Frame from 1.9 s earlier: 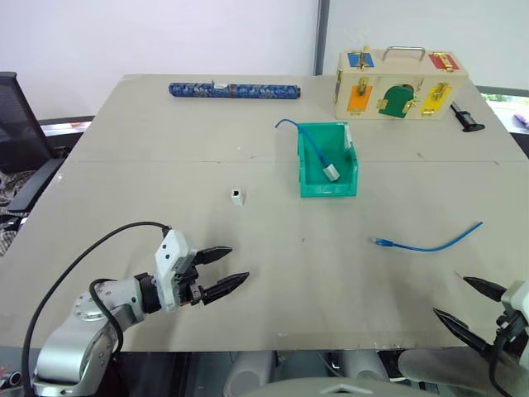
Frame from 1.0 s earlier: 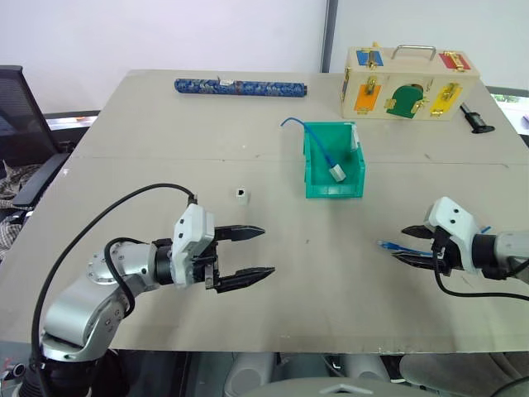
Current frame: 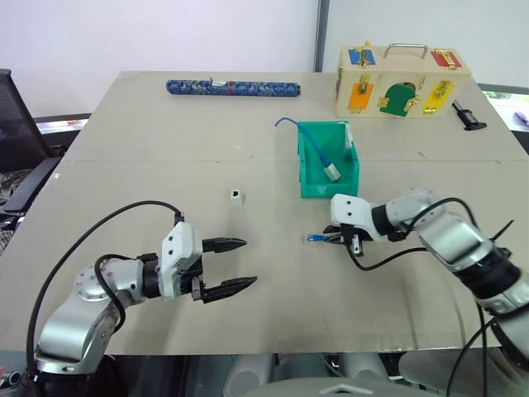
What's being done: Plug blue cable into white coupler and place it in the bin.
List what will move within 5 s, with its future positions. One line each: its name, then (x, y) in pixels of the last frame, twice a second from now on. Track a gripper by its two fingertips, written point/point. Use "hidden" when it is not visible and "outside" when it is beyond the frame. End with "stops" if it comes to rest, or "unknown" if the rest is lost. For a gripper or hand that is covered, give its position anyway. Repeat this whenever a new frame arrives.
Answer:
blue network cable: (357, 234) (357, 233) (358, 231) (363, 223) (371, 201) (379, 180) (384, 176) (388, 176) (388, 178) (387, 178) (390, 173)
white coupler: (238, 197) (238, 197) (238, 197) (238, 197) (238, 197) (238, 197) (238, 197) (238, 197) (238, 197) (238, 197) (249, 203)
left gripper: (247, 242)/(257, 278) (271, 226)/(283, 258) (296, 229)/(304, 254) (313, 231)/(315, 237) (318, 214)/(320, 220) (324, 197)/(325, 203) (325, 195)/(327, 202) (325, 196)/(327, 205) (248, 184)/(271, 196) (214, 191)/(247, 198) (234, 206)/(262, 208)
right gripper: (323, 232)/(324, 240) (350, 216)/(344, 259) (388, 244)/(368, 289) (396, 252)/(372, 289) (367, 225)/(353, 247) (338, 197)/(335, 205) (332, 192)/(331, 197) (332, 191)/(331, 196) (334, 192)/(333, 197) (337, 194)/(335, 199) (339, 197)/(337, 202)

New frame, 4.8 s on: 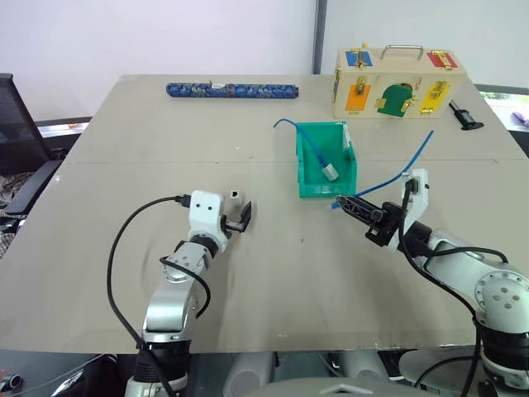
blue network cable: (389, 177) (390, 166) (392, 155) (355, 159) (329, 163) (326, 170) (316, 172) (306, 174) (298, 174) (285, 165) (273, 108)
white coupler: (238, 197) (267, 211) (295, 225) (315, 235) (322, 239) (322, 239) (321, 240) (320, 240) (319, 240) (314, 231) (316, 167)
left gripper: (218, 201)/(251, 202) (258, 213)/(279, 217) (297, 224)/(306, 232) (319, 233)/(324, 243) (325, 237)/(329, 247) (325, 237)/(329, 247) (324, 237)/(329, 248) (324, 238)/(328, 248) (322, 238)/(327, 247) (318, 228)/(323, 237) (321, 166)/(326, 171)
right gripper: (338, 196)/(336, 201) (339, 198)/(337, 203) (340, 199)/(337, 205) (326, 213)/(323, 220) (320, 223)/(319, 230) (322, 227)/(321, 235) (320, 228)/(319, 235) (318, 229)/(317, 236) (315, 228)/(315, 237) (343, 190)/(328, 219) (399, 214)/(371, 237)

